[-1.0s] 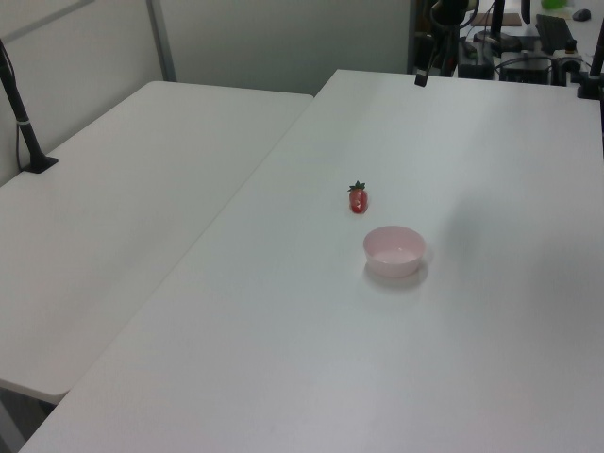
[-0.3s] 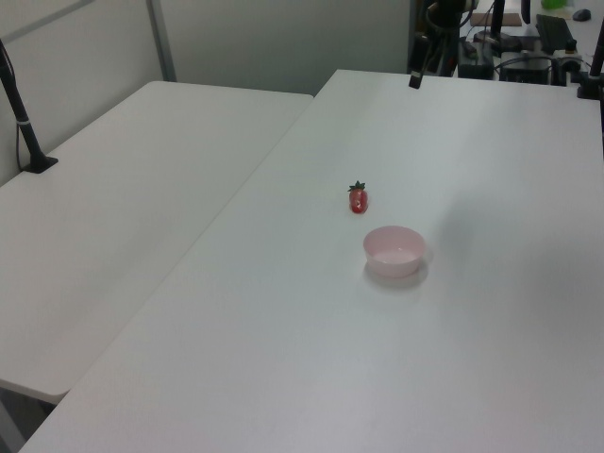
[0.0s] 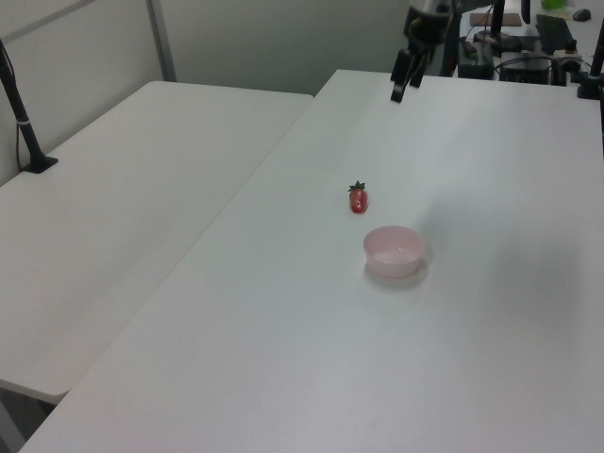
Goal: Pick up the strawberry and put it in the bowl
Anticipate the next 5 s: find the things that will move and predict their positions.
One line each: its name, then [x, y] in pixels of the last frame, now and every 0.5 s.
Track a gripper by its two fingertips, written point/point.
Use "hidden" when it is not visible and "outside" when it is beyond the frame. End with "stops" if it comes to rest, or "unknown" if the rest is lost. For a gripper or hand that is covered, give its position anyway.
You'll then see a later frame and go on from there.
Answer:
red strawberry: [358, 198] [358, 198] [358, 198] [355, 205] [357, 208] [361, 208] stops
gripper: [414, 88]/[397, 102] [385, 146]/[363, 157] [368, 188]/[344, 200] [361, 202]/[336, 211] [352, 206]/[342, 210] [350, 207]/[344, 210] [357, 181]/[351, 184] [367, 169]/[355, 174] [379, 196]/[363, 215] [377, 207]/[368, 221] [375, 210]/[369, 219]

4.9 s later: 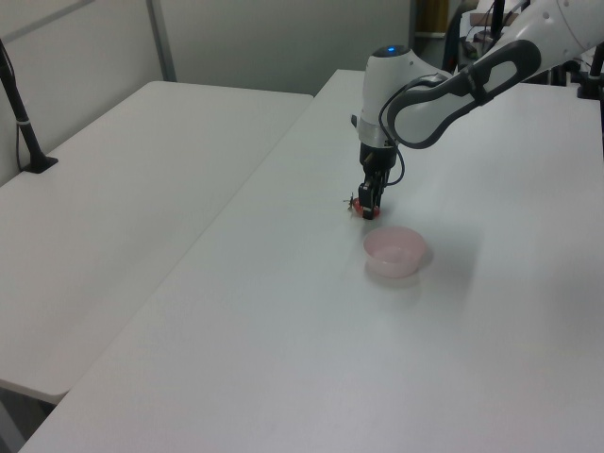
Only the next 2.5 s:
red strawberry: [363, 207] [358, 196] [370, 159] [388, 202] [396, 235] [395, 249]
gripper: [375, 210]/[369, 219] [370, 202]/[364, 211] [381, 164]/[376, 171] [402, 204]/[401, 214] [410, 226]/[409, 240] [407, 195]/[399, 221]

